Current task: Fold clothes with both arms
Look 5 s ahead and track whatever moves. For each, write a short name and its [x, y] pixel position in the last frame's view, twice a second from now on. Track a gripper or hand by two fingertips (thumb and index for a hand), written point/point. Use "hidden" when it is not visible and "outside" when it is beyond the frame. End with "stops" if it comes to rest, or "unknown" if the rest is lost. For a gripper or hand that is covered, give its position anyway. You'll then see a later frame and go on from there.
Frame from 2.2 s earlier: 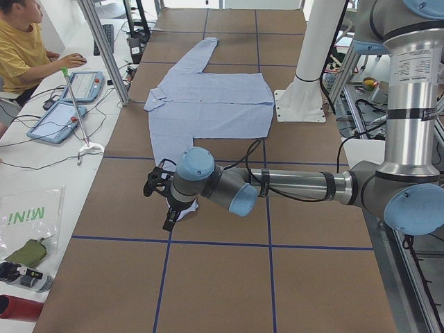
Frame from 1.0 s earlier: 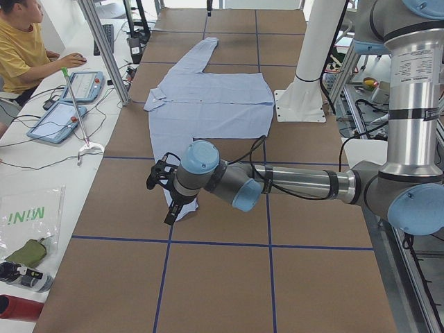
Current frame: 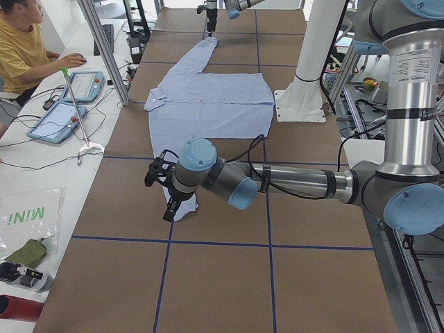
human hand on the right: [80, 58]/[87, 60] [80, 58]/[87, 60] [80, 58]/[87, 60] [80, 58]/[87, 60] [80, 58]/[87, 60] [80, 58]/[87, 60] [72, 57]/[77, 61] [50, 57]/[55, 61] outside outside outside
robot's left gripper: [168, 216]/[178, 193] [167, 208]/[177, 187] [168, 209]/[179, 187] [168, 208]/[179, 187] [167, 207]/[178, 185] [171, 211]/[181, 189] [171, 213]/[181, 191] [171, 213]/[181, 191] [171, 212]/[181, 191] [171, 213]/[181, 191] [169, 195]/[176, 174]
robot's right gripper: [211, 37]/[215, 32] [214, 40]/[218, 35] [215, 42]/[219, 38] [217, 42]/[218, 40] [214, 38]/[214, 38] [202, 41]/[202, 41] [192, 63]/[192, 62] [183, 85]/[184, 85] [181, 96]/[182, 95] [183, 102]/[187, 100] [183, 97]/[192, 93]

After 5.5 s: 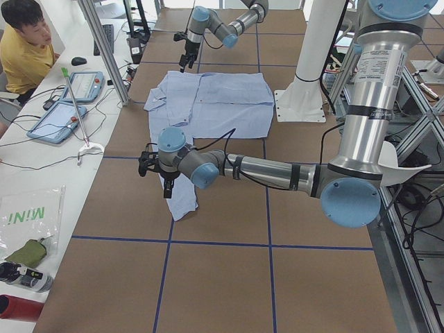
light blue shirt: [202, 114] [202, 114] [202, 114] [202, 114] [203, 112] [204, 111] [205, 109] [207, 107] stops
human hand on the left: [55, 59]/[60, 57] [55, 59]/[60, 57] [55, 59]/[60, 57] [55, 59]/[59, 57] [52, 58]/[58, 57] [50, 58]/[56, 57] [49, 57]/[54, 58] [48, 57]/[52, 58] [47, 56]/[51, 58] outside outside
robot's left gripper: [168, 195]/[171, 175] [173, 207]/[174, 189] [182, 213]/[182, 197] [187, 216]/[187, 202] [188, 203]/[188, 203] [184, 166]/[184, 166] [184, 121]/[184, 121] [188, 91]/[188, 91] [188, 72]/[188, 72] [191, 69]/[191, 69] [198, 70]/[192, 60]
robot's right gripper: [183, 72]/[190, 68] [188, 53]/[194, 49] [190, 51]/[196, 47] [190, 51]/[196, 46] [190, 50]/[196, 46] [190, 50]/[196, 45] [193, 46]/[199, 41] [197, 42]/[202, 38] [197, 40]/[202, 36] [196, 39]/[201, 34] [200, 40]/[205, 36]

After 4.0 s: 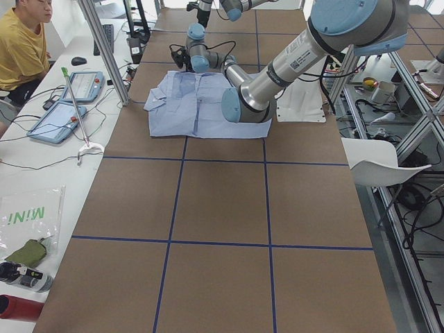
human hand on the left: [47, 56]/[51, 58] outside outside outside outside [40, 56]/[44, 57] [36, 56]/[40, 57] outside outside outside outside
robot's left gripper: [188, 72]/[188, 72] [192, 69]/[192, 69] [198, 70]/[192, 60] [201, 80]/[196, 69] [201, 103]/[198, 90] [202, 109]/[200, 96] [202, 110]/[199, 97] [202, 110]/[200, 98] [208, 111]/[204, 99] [238, 120]/[233, 109] [258, 130]/[253, 120]
robot's right gripper: [197, 40]/[202, 36] [196, 39]/[201, 34] [200, 41]/[205, 37] [221, 65]/[227, 61] [249, 77]/[256, 72] [256, 77]/[262, 71] [256, 77]/[262, 72] [257, 77]/[261, 74] [258, 74]/[259, 74] [258, 70]/[258, 70] [259, 69]/[259, 69]

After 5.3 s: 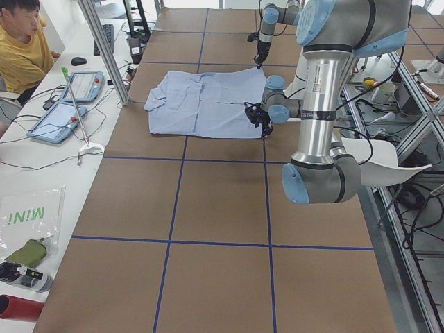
light blue shirt: [210, 104] [210, 104] [210, 104] [210, 104] [207, 104] [202, 103] [197, 102] [192, 102] [186, 102] [180, 102] [179, 103]
human hand on the left: [55, 58]/[60, 56] [50, 57]/[54, 57] [45, 57]/[50, 58] stops
robot's left gripper: [262, 136]/[256, 127] [266, 139]/[261, 131] [267, 139]/[263, 132] [267, 139]/[264, 135] [265, 133]/[265, 133] [262, 119]/[262, 119] [231, 100]/[231, 100] [194, 98]/[194, 98] [166, 102]/[166, 102] [152, 116]/[152, 116] [142, 120]/[142, 120]
robot's right gripper: [259, 69]/[259, 69] [259, 69]/[259, 69] [259, 69]/[259, 69] [259, 70]/[259, 70] [259, 70]/[259, 70] [257, 69]/[257, 69] [237, 61]/[237, 61] [212, 49]/[212, 49] [195, 44]/[195, 44] [183, 56]/[183, 56] [174, 65]/[175, 65]

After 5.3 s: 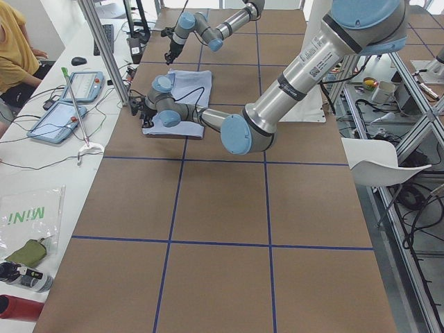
light blue shirt: [179, 103] [179, 103] [179, 103] [179, 103] [179, 103] [179, 103] [184, 103] [202, 100] [214, 98] [224, 97] [235, 96]
robot's left gripper: [144, 127]/[142, 118] [146, 132]/[145, 123] [148, 136]/[146, 127] [149, 136]/[147, 127] [149, 134]/[148, 125] [149, 134]/[148, 125] [149, 133]/[148, 124] [152, 126]/[151, 117] [179, 126]/[177, 115] [209, 128]/[204, 118] [224, 130]/[219, 120]
robot's right gripper: [169, 65]/[171, 63] [183, 64]/[191, 61] [200, 70]/[208, 67] [201, 71]/[210, 68] [203, 74]/[212, 71] [206, 74]/[211, 73] [210, 74]/[210, 74] [241, 77]/[241, 77] [277, 81]/[277, 81] [283, 79]/[287, 75] [273, 75]/[281, 67]

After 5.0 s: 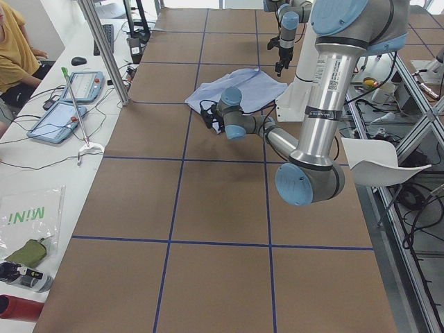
light blue shirt: [235, 96] [232, 97] [228, 99] [225, 100] [217, 103] [213, 104] stops
robot's left gripper: [225, 130]/[220, 120] [224, 130]/[219, 121] [217, 126]/[217, 126] [186, 124]/[186, 124] [164, 116]/[163, 112] [173, 126]/[172, 115] [179, 130]/[178, 119] stops
robot's right gripper: [272, 74]/[281, 67] [257, 69]/[267, 64] [255, 69]/[265, 63] [250, 67]/[260, 62] [245, 67]/[255, 63] [240, 80]/[250, 75] [246, 92]/[250, 83] [248, 97]/[249, 86] [251, 89]/[250, 78] [253, 77]/[252, 66] [245, 84]/[245, 73]

